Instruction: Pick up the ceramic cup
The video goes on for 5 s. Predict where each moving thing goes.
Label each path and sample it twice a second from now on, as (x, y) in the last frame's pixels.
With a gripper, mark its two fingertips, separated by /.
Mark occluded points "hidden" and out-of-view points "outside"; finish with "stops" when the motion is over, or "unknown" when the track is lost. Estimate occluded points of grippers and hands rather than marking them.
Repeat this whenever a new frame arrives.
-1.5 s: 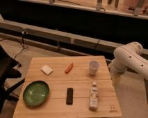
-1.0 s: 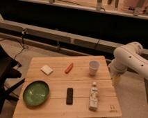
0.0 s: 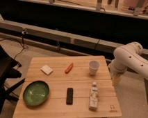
robot's right gripper: (113, 86)/(109, 70) (113, 86)/(109, 70) (112, 85)/(108, 69) (111, 85)/(106, 69) (110, 84)/(105, 68) (109, 83)/(104, 68) (108, 82)/(103, 67) (107, 82)/(101, 66) (106, 80)/(100, 65) (105, 80)/(98, 65) (103, 78)/(96, 64)

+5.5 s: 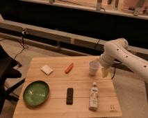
robot's right gripper: (103, 78)/(95, 64) (102, 78)/(95, 64) (102, 77)/(94, 64) (101, 77)/(94, 63) (101, 77)/(93, 64) (100, 77)/(93, 64) (100, 77)/(92, 64) (99, 77)/(92, 65) (99, 78)/(91, 65) stops

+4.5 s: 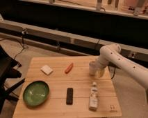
translucent white cup: (94, 68) (94, 68) (94, 68) (94, 68) (94, 68) (92, 68) (90, 69) (89, 68) (89, 68) stops
robot's right gripper: (98, 78)/(91, 66) (98, 79)/(91, 66) (98, 79)/(90, 66) (97, 79)/(90, 66) (95, 77)/(91, 69) (95, 75)/(91, 70) (93, 72)/(92, 72) (92, 72)/(92, 71) (92, 71)/(92, 71) (92, 71)/(91, 70) (91, 70)/(91, 70)

